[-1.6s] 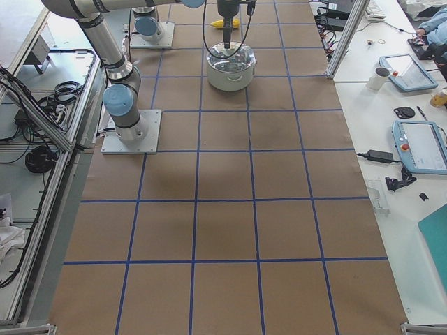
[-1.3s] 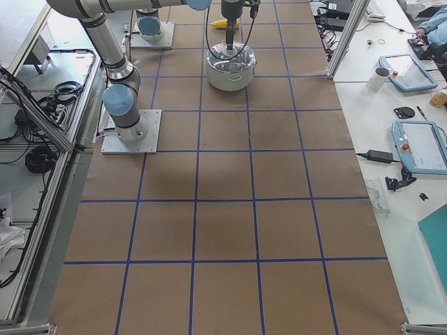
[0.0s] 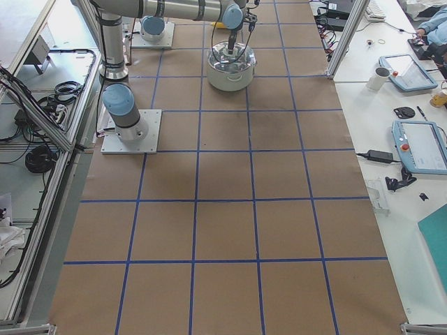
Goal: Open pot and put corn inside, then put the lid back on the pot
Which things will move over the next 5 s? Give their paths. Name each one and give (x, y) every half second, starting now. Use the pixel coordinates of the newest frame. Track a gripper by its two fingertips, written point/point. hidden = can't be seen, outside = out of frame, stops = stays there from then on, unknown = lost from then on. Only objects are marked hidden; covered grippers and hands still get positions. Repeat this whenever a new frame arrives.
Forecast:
glass pot lid: (231, 57) (231, 57) (231, 56) (232, 54) (235, 49) (236, 45) (231, 49) (228, 52) stops
yellow corn cob: (225, 24) (225, 24) (225, 24) (225, 24) hidden (233, 12) (237, 21) (240, 30) (238, 44) (235, 54) (232, 62)
robot's left gripper: (235, 19)/(235, 26) (229, 24)/(229, 32) (229, 27)/(229, 32) (228, 23)/(228, 26) (233, 11)/(233, 15) (242, 9)/(242, 12) (239, 24)/(238, 27) (237, 38)/(236, 41) (242, 50)/(241, 52) (242, 51)/(240, 55) (241, 38)/(239, 46)
robot's right gripper: (233, 45)/(231, 55) (233, 46)/(230, 56) (233, 48)/(231, 55) (233, 49)/(231, 55) (236, 41)/(235, 48) (236, 35)/(235, 43) (230, 39)/(229, 47) stops

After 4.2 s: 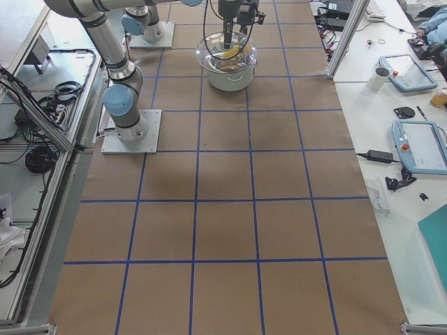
glass pot lid: (226, 52) (225, 52) (225, 52) (229, 51) (236, 50) (232, 51) (231, 52) stops
yellow corn cob: (237, 50) (234, 58) (231, 65) stops
robot's left gripper: (242, 52)/(241, 54) (242, 47)/(240, 53) (244, 24)/(241, 34) outside/(252, 7) outside outside stops
robot's right gripper: (228, 40)/(227, 48) (227, 40)/(227, 48) (227, 40)/(226, 48) (226, 42)/(226, 50) (238, 41)/(238, 48) (234, 43)/(233, 49) (232, 45)/(231, 51) stops

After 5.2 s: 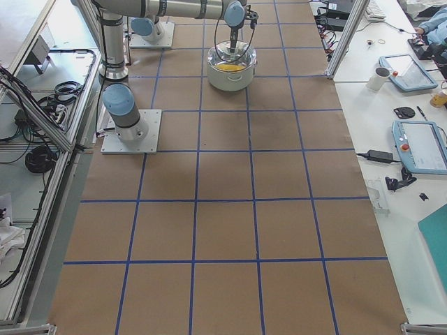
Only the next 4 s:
robot's right gripper: (233, 48)/(232, 54) (232, 48)/(232, 54) (232, 48)/(231, 54) (232, 48)/(231, 54) (232, 48)/(232, 55) (233, 47)/(232, 54) (239, 40)/(238, 53) (232, 40)/(231, 54) (227, 41)/(228, 55)

